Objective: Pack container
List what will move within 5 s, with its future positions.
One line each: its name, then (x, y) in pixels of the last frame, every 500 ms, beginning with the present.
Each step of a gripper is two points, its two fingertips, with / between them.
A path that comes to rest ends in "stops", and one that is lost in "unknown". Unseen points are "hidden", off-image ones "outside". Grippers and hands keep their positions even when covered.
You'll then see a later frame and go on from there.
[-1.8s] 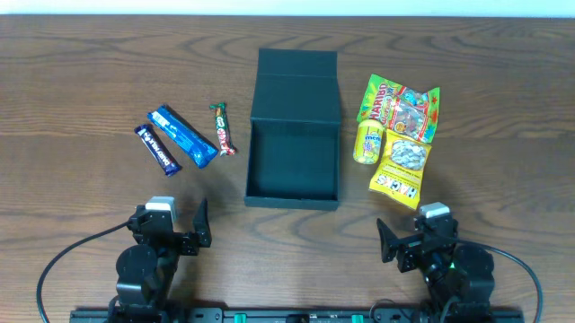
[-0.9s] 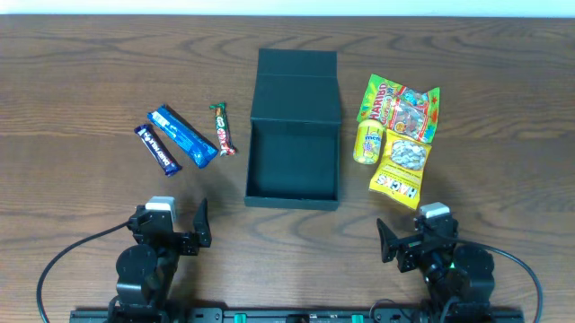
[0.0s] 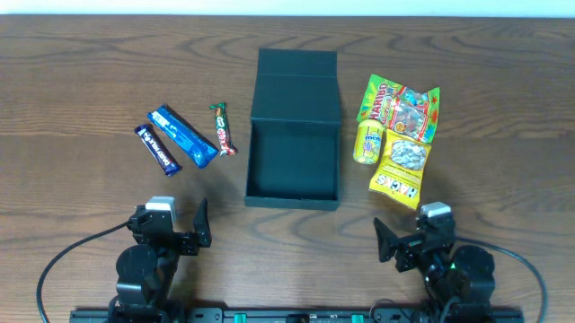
green Haribo candy bag: (400, 108) (400, 108) (400, 108) (400, 108) (400, 108) (394, 107) (405, 78) (372, 70) (300, 109) (297, 131) (294, 152)
robot's right gripper: (378, 221)/(420, 209) (379, 202)/(409, 198) (408, 113)/(455, 120) (425, 94)/(463, 110) (412, 105)/(438, 120) (416, 113)/(416, 113) (429, 81)/(429, 81) (369, 55)/(369, 55) (294, 111)/(294, 111) (289, 136)/(289, 136) (295, 160)/(295, 160)

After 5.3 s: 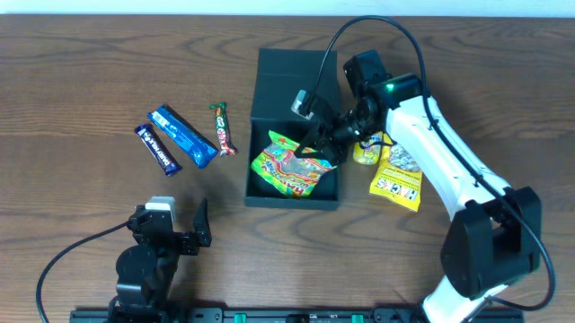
robot's left gripper: (163, 191)/(208, 197) (163, 191)/(208, 197) (163, 191)/(208, 197) (163, 191)/(208, 197) (163, 191)/(208, 197) (163, 191)/(208, 197) (163, 191)/(208, 197) (161, 190)/(207, 196) (176, 188)/(219, 198) (151, 144)/(199, 141) (193, 114)/(232, 109)
robot's right gripper: (296, 154)/(296, 154) (291, 141)/(291, 141) (297, 136)/(297, 136) (294, 148)/(294, 148) (301, 156)/(301, 156) (281, 166)/(277, 139) (275, 124)/(276, 121) (296, 125)/(296, 125) (344, 151)/(344, 151) (335, 151)/(371, 142) (335, 158)/(371, 151)

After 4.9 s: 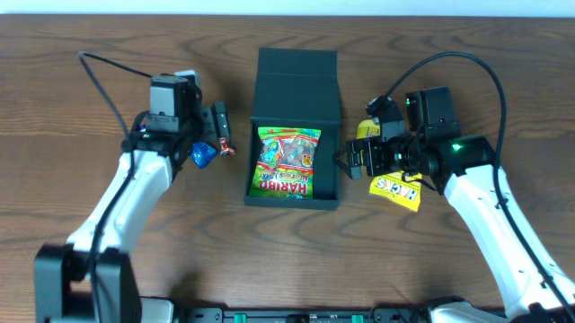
bright blue snack pack: (182, 136) (182, 136) (182, 136) (181, 138) (227, 118) (293, 137) (323, 162) stops
robot's left gripper: (191, 105)/(231, 103) (176, 140)/(210, 117) (183, 145)/(206, 126) (190, 140)/(202, 131) (200, 116)/(214, 111) (312, 144)/(328, 149) (318, 159)/(357, 167) (316, 148)/(336, 152) (296, 142)/(297, 142) (295, 157)/(296, 158) (270, 119)/(274, 120)
robot's right gripper: (335, 158)/(371, 151) (335, 159)/(371, 152) (336, 159)/(372, 152) (340, 159)/(378, 152) (401, 147)/(441, 154) (424, 148)/(465, 160) stops

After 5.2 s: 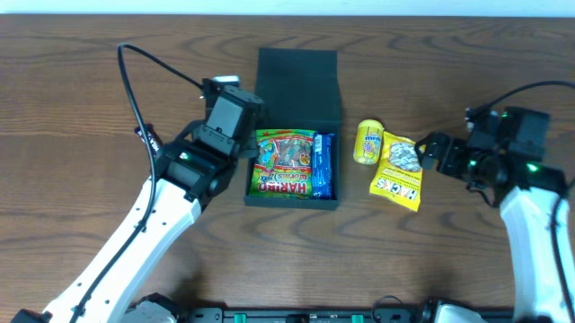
yellow Hacks candy bag: (399, 171) (398, 170) (397, 158) (374, 140) (284, 147) (276, 160) stops
robot's left gripper: (237, 115)/(245, 114) (227, 120)/(240, 120) (224, 120)/(243, 120) (225, 116)/(244, 115) (179, 116)/(209, 110) (176, 122)/(208, 117) stops
robot's right gripper: (418, 145)/(456, 158) (401, 154)/(431, 167) (407, 163)/(408, 164) (376, 120)/(378, 121) (280, 136)/(282, 136) (260, 149)/(295, 151) (344, 111)/(387, 124) (357, 139)/(384, 150) (378, 108)/(378, 108) (354, 108)/(392, 119) (359, 140)/(379, 146)

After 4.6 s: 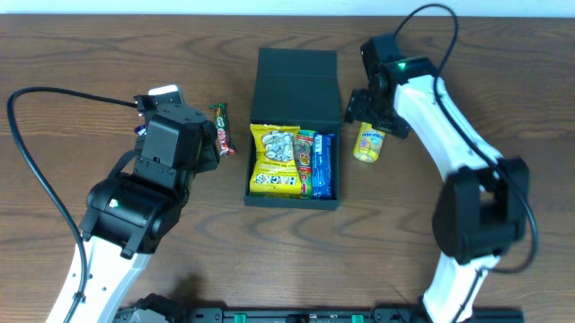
yellow Mentos bottle: (370, 140) (368, 141) (367, 124) (321, 147) (306, 159) stops
red and green KitKat bar: (223, 129) (223, 129) (223, 129) (223, 129) (223, 129) (223, 129) (223, 129) (223, 129) (223, 130) (225, 131) (272, 142)
robot's left gripper: (177, 124)/(212, 118) (177, 124)/(212, 118) (177, 123)/(212, 118) (177, 123)/(212, 117) (175, 123)/(212, 117) (196, 116)/(229, 111) (207, 107)/(233, 101) (215, 113)/(240, 109) (221, 114)/(235, 112) (223, 120)/(225, 119) (289, 117)/(292, 118)
robot's right gripper: (356, 118)/(391, 129) (362, 141)/(375, 145) (363, 121)/(379, 125) (299, 149)/(314, 148) (288, 156)/(323, 156) (347, 103)/(384, 111) (355, 108)/(394, 115) (355, 108)/(394, 115) (355, 109)/(394, 115) (376, 107)/(415, 116) (420, 109)/(457, 125)

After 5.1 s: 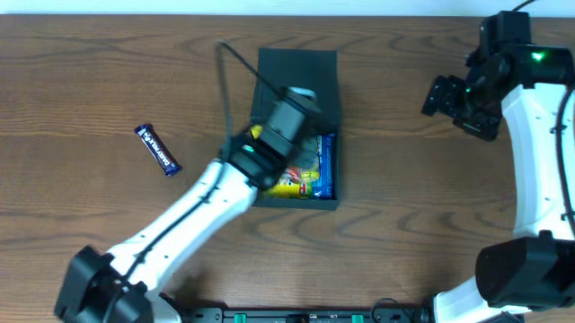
red and green KitKat bar: (298, 155) (327, 172) stops
dark blue Dairy Milk bar: (157, 150) (157, 150) (157, 150) (157, 150) (157, 150) (157, 150) hidden (324, 148) (325, 154) stops
robot's left gripper: (312, 130)/(314, 131) (328, 149)/(357, 155) (238, 118)/(284, 115) (109, 146)/(146, 117) (145, 156)/(173, 132) (165, 154)/(173, 147) (173, 128)/(178, 124) (299, 134)/(305, 135) (331, 162)/(338, 163) (318, 156)/(349, 162) (192, 114)/(232, 97)
robot's right gripper: (425, 110)/(463, 128) (427, 113)/(466, 131) (427, 115)/(467, 133) (426, 113)/(467, 132) (426, 114)/(467, 132) (425, 114)/(467, 132) (428, 114)/(469, 133) (450, 115)/(492, 140) (449, 117)/(492, 142) (453, 123)/(484, 140) (370, 120)/(370, 120)

